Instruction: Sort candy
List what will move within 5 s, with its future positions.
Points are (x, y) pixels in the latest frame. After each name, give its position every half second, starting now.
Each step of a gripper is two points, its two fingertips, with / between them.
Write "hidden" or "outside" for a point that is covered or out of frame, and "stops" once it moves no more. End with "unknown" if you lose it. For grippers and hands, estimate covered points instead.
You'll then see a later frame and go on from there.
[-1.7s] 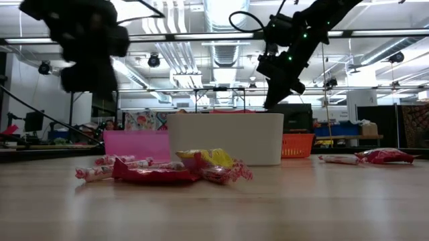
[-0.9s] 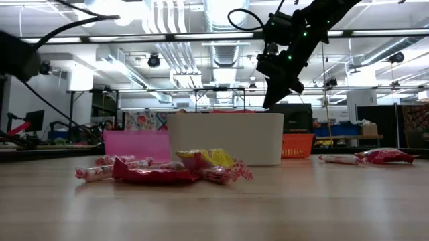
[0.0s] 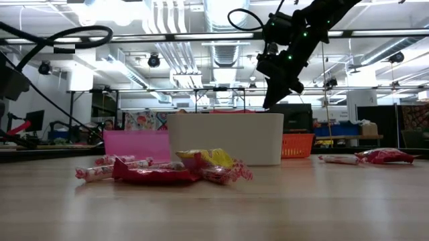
red candy packet: hidden hidden (50, 78) (124, 85) (156, 92) hidden hidden hidden hidden hidden hidden
robot's left gripper: outside outside (29, 95)/(29, 95) (125, 91)/(125, 91) (154, 113)/(154, 113) (149, 130)/(151, 129) (135, 127)/(140, 126) (163, 87)/(166, 83) (172, 72)/(174, 68) stops
robot's right gripper: (266, 108)/(266, 108) (272, 96)/(272, 96) (268, 89)/(268, 89) (264, 85)/(264, 85) (268, 94)/(268, 94) (268, 94)/(268, 94) (268, 94)/(268, 94) (295, 110)/(295, 111) (333, 123)/(333, 123) (341, 142)/(343, 142) (338, 158)/(345, 156)

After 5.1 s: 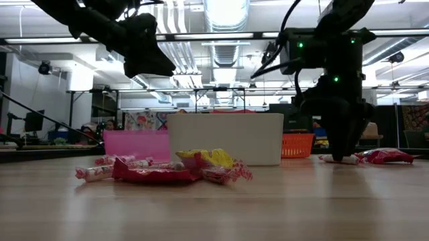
wrapped candy roll: (341, 160) (338, 159) (328, 131) (271, 93) (239, 97) (233, 112) hidden hidden hidden hidden hidden
wrapped candy roll: (116, 161) (116, 161) (116, 161) (116, 161) (116, 161) (116, 161) (116, 161) (116, 161) (116, 161) (115, 161) (119, 144)
robot's left gripper: (172, 73)/(174, 69) (172, 74)/(173, 69) (172, 72)/(174, 68) (175, 64)/(176, 59) (158, 78)/(159, 72) (139, 95)/(141, 89) (122, 105)/(125, 100) (111, 122)/(116, 119) (102, 152)/(107, 153) (103, 163)/(107, 164) (103, 161)/(103, 161)
robot's right gripper: (339, 160)/(346, 158) (340, 165)/(341, 165) (330, 130)/(330, 130) (258, 71)/(258, 71) (237, 103)/(237, 103) (238, 116)/(238, 116) (237, 105)/(236, 105) stops

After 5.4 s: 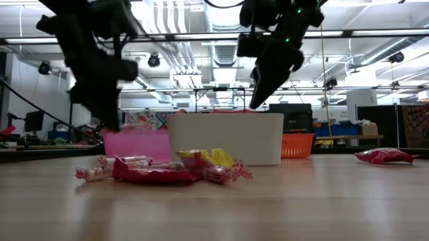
robot's left gripper: (115, 131)/(115, 131) (188, 76)/(188, 76) (198, 115)/(198, 115) (203, 116)/(203, 117) (204, 111)/(204, 112) (205, 73)/(205, 73) (203, 40)/(203, 38) (208, 32)/(208, 30) stops
robot's right gripper: (254, 107)/(253, 108) (271, 81)/(269, 84) (282, 60)/(280, 64) (288, 68)/(286, 73) (306, 73)/(306, 78) (383, 83)/(386, 91) outside outside outside outside outside

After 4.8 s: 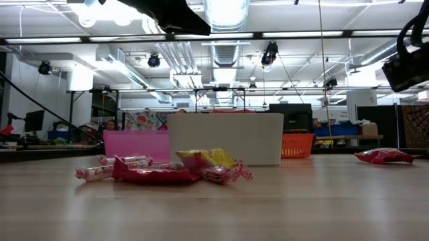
yellow candy packet: hidden (335, 74) (319, 85) (292, 102) (284, 124) (286, 134) hidden hidden hidden hidden hidden
robot's left gripper: (208, 32)/(209, 30) (206, 32)/(207, 30) (199, 32)/(200, 29) (196, 37)/(197, 33) (196, 36)/(197, 32) (196, 37)/(198, 33) (196, 37)/(198, 33) (177, 61)/(179, 57) (78, 93)/(78, 88) (10, 88)/(9, 81) outside
robot's right gripper: outside (395, 97)/(395, 97) (295, 82)/(295, 82) (295, 100)/(295, 100) (289, 125)/(289, 125) (289, 127)/(289, 127) (288, 127)/(290, 128) (283, 103)/(285, 103) (275, 81)/(276, 82) (271, 87)/(272, 87) (260, 73)/(261, 74)

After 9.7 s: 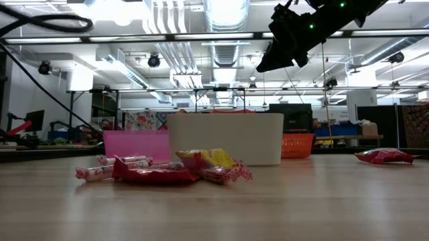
red candy packet: hidden hidden hidden hidden hidden hidden (34, 105) (120, 78) (177, 84) hidden hidden
robot's left gripper: outside outside outside outside outside outside (21, 93)/(21, 93) (121, 66)/(121, 66) (183, 84)/(183, 84) (186, 120)/(186, 120) (187, 116)/(188, 118)

